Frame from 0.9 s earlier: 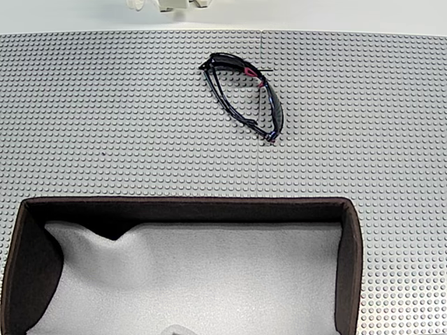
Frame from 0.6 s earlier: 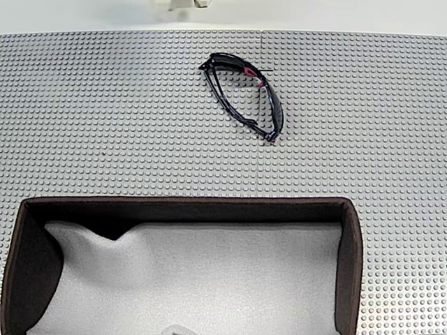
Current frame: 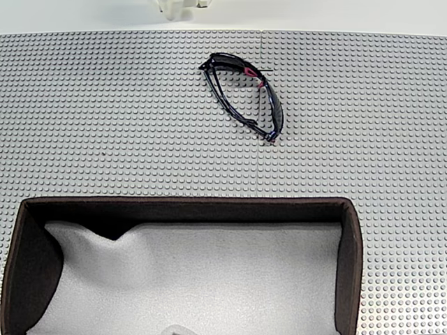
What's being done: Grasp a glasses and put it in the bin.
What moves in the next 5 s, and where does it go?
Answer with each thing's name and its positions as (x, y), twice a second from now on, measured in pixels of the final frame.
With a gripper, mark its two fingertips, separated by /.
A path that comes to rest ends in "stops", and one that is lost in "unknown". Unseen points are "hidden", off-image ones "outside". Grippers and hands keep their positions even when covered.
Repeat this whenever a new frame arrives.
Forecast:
black and pink sunglasses: (246, 94) (246, 94) (246, 94) (246, 94) (246, 94) (239, 99) (245, 140) (242, 123) (228, 109) (252, 210) (276, 293)
white robot gripper: (169, 20)/(177, 18) (190, 32)/(198, 31) (207, 45)/(223, 42) (218, 47)/(238, 41) (226, 63)/(246, 54) (234, 76)/(245, 71) (263, 113)/(275, 107) (268, 85)/(279, 82) (245, 58)/(257, 54) (239, 123)/(270, 113) (236, 169)/(283, 152)

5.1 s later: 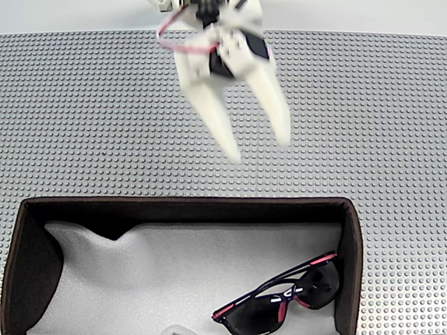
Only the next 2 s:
white robot gripper: (237, 162)/(285, 145) (210, 77)/(251, 61) outside outside outside

